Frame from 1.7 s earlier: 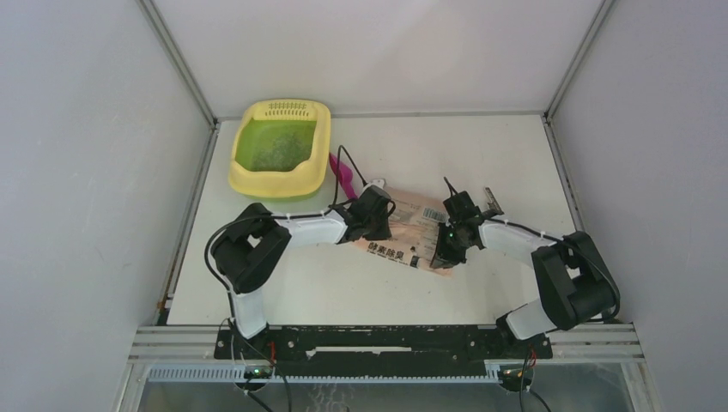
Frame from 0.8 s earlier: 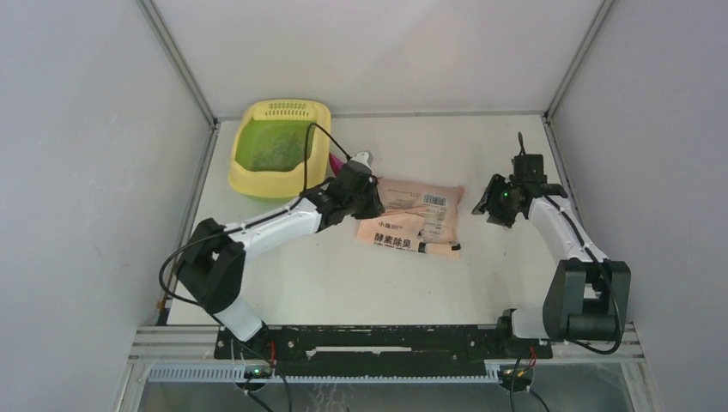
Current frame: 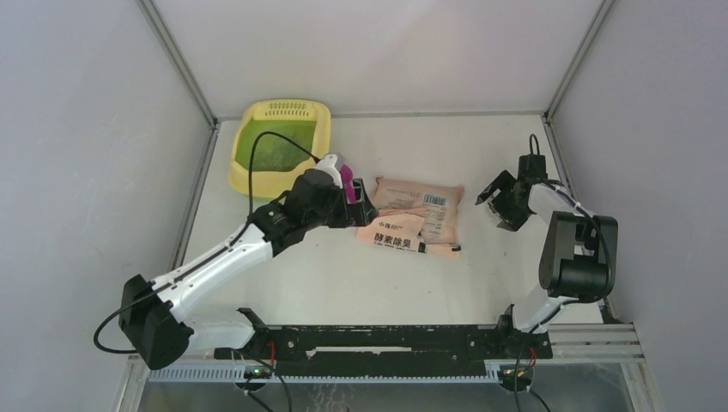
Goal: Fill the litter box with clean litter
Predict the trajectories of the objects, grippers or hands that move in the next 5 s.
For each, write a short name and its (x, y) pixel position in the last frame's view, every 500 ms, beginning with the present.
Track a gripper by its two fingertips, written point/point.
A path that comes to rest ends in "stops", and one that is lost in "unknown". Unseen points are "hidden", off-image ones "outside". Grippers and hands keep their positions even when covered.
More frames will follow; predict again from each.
robot's left gripper: (347, 213)/(376, 212) (342, 224)/(371, 223) (343, 227)/(370, 227) (344, 226)/(371, 226) (344, 226)/(371, 226) (343, 229)/(370, 229) (343, 228)/(370, 228) (344, 228)/(370, 228) stops
robot's right gripper: (479, 203)/(499, 223) (484, 196)/(502, 215) (481, 199)/(499, 217) (480, 198)/(498, 217) (477, 196)/(499, 217) (488, 186)/(497, 208) (487, 209)/(494, 226) (479, 209)/(486, 228) (481, 204)/(485, 225) (486, 203)/(489, 225) (491, 210)/(493, 222)

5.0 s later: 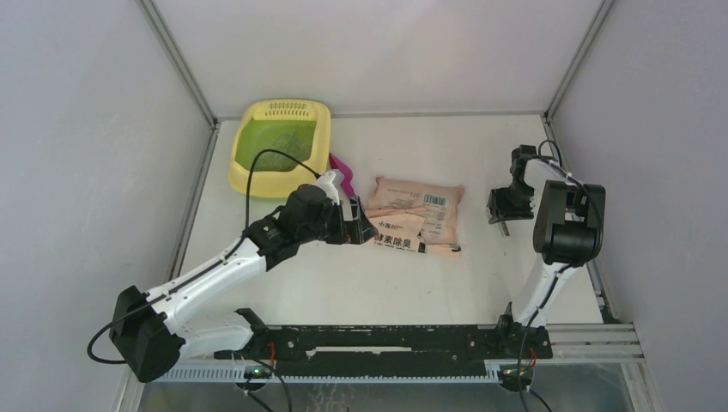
long white bag clip with piano-key pattern: (497, 214) (498, 200) (447, 206) (424, 218) (412, 224) (407, 225) (407, 225) (411, 224) (410, 226) (408, 224) (401, 237)
robot's left gripper: (349, 230)/(376, 231) (360, 245)/(384, 245) (386, 254)/(400, 255) (391, 243)/(406, 246) (388, 241)/(407, 245) (395, 237)/(411, 240) (399, 239)/(411, 241) (406, 233)/(416, 236) (412, 236)/(419, 239) (414, 235)/(417, 236) (394, 232)/(398, 232)
robot's right gripper: (491, 210)/(493, 222) (488, 196)/(493, 210) (444, 207)/(454, 221) (421, 225)/(432, 237) (409, 230)/(419, 244) (402, 231)/(412, 245) (403, 231)/(412, 245) (407, 229)/(418, 243) (405, 231)/(416, 245) (403, 229)/(417, 245) (414, 221)/(437, 239)

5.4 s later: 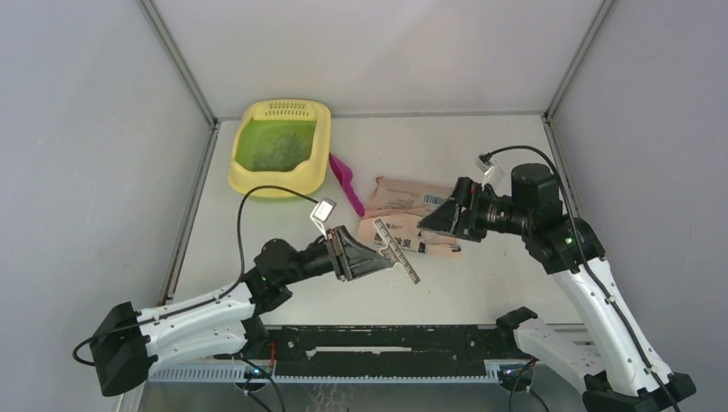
long white bag clip with piano-key pattern: (395, 252) (395, 270) (397, 273) (399, 274) (399, 273) (401, 270) (403, 267) stops
robot's left gripper: (391, 259)/(391, 260) (387, 281)/(383, 281) (391, 282)/(388, 282) (393, 279)/(390, 279) (398, 278)/(391, 277) (399, 269)/(392, 267) (399, 266)/(394, 263) (399, 265)/(395, 263) (400, 265)/(398, 263) stops
robot's right gripper: (420, 224)/(437, 229) (414, 262)/(419, 260) (401, 268)/(405, 267) (395, 272)/(398, 271) (396, 272)/(396, 272) (401, 268)/(401, 268) (402, 263)/(402, 263) (402, 261)/(402, 261) (403, 260)/(406, 261) (414, 252)/(422, 256) (410, 262)/(415, 264)

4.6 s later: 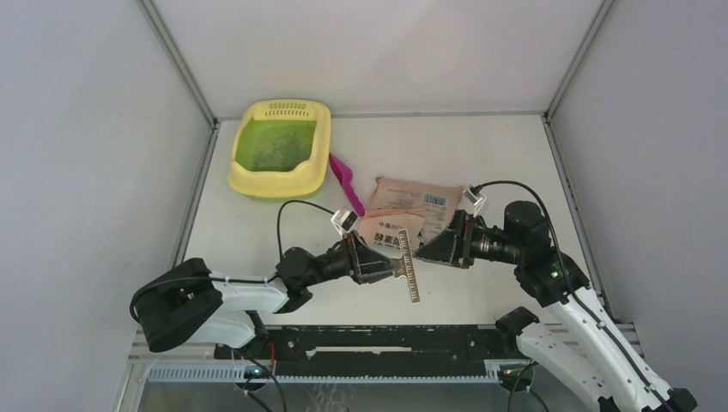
long white bag clip with piano-key pattern: (407, 266) (409, 266) (409, 265) (408, 265) (408, 264) (408, 263) (408, 263) (409, 269) (409, 278) (405, 300) (404, 304)
robot's left gripper: (402, 266)/(401, 264) (404, 267)/(403, 264) (404, 266)/(402, 264) (404, 266)/(401, 262) (403, 267)/(400, 264) (403, 267)/(401, 264) (403, 267)/(401, 264) (403, 270)/(402, 268) (403, 275)/(402, 272) (401, 273)/(401, 271) (388, 284)/(389, 282)
robot's right gripper: (413, 254)/(422, 257) (410, 263)/(415, 264) (406, 266)/(407, 266) (407, 264)/(407, 264) (409, 260)/(409, 260) (407, 264)/(407, 264) (404, 263)/(412, 267) (413, 262)/(422, 266) (415, 267)/(426, 271) (415, 270)/(428, 276) (424, 288)/(435, 291)

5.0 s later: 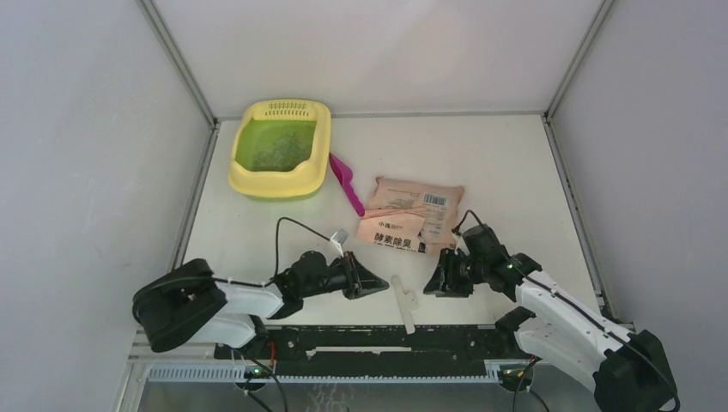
long white bag clip with piano-key pattern: (404, 304) (404, 304) (402, 298) (398, 285) (394, 285) (394, 285) (394, 284) (395, 282) (395, 280) (395, 279) (405, 274)
robot's left gripper: (388, 284)/(388, 284) (375, 290)/(380, 289) (371, 292)/(383, 287) (383, 281)/(390, 277) (390, 280)/(392, 276) (394, 278)/(394, 278) (395, 278)/(395, 278) (396, 277)/(396, 277) (398, 276)/(398, 276) (398, 278)/(398, 274) (392, 267)/(392, 262)
robot's right gripper: (424, 291)/(435, 293) (413, 297)/(420, 298) (409, 298)/(409, 298) (406, 283)/(406, 283) (402, 277)/(402, 277) (402, 276)/(402, 276) (406, 274)/(412, 278) (406, 275)/(412, 279) (403, 276)/(406, 278) (405, 277)/(405, 277) (415, 272)/(415, 272)

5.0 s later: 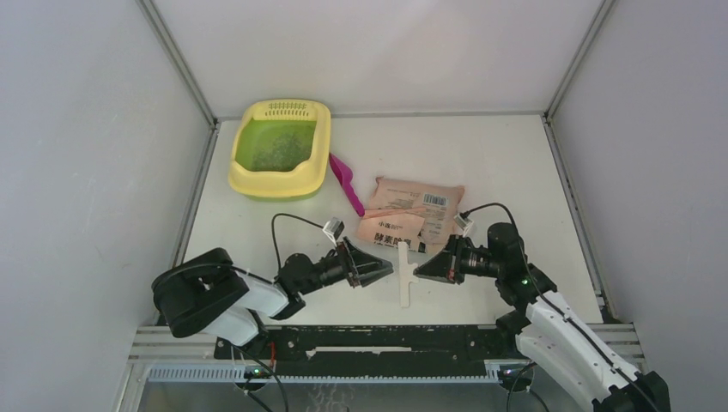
long white bag clip with piano-key pattern: (405, 274) (415, 275) (419, 281) (423, 291) (423, 291) (423, 291) (423, 291) (423, 290) (425, 292) (429, 287) (430, 282)
robot's left gripper: (392, 267)/(392, 263) (368, 254)/(374, 249) (348, 260)/(359, 255) (353, 253)/(364, 248) (362, 245)/(372, 240) (368, 237)/(376, 231) (369, 231)/(376, 224) (372, 228)/(373, 226) (376, 239)/(376, 238) (384, 239)/(384, 239) (375, 248)/(383, 239)
robot's right gripper: (415, 272)/(415, 272) (425, 275)/(425, 275) (428, 280)/(428, 280) (432, 291)/(432, 291) (433, 291)/(433, 291) (432, 290)/(432, 290) (432, 290)/(432, 290) (433, 290)/(433, 290) (435, 294)/(435, 294) (438, 288)/(438, 288) (440, 283)/(440, 283)

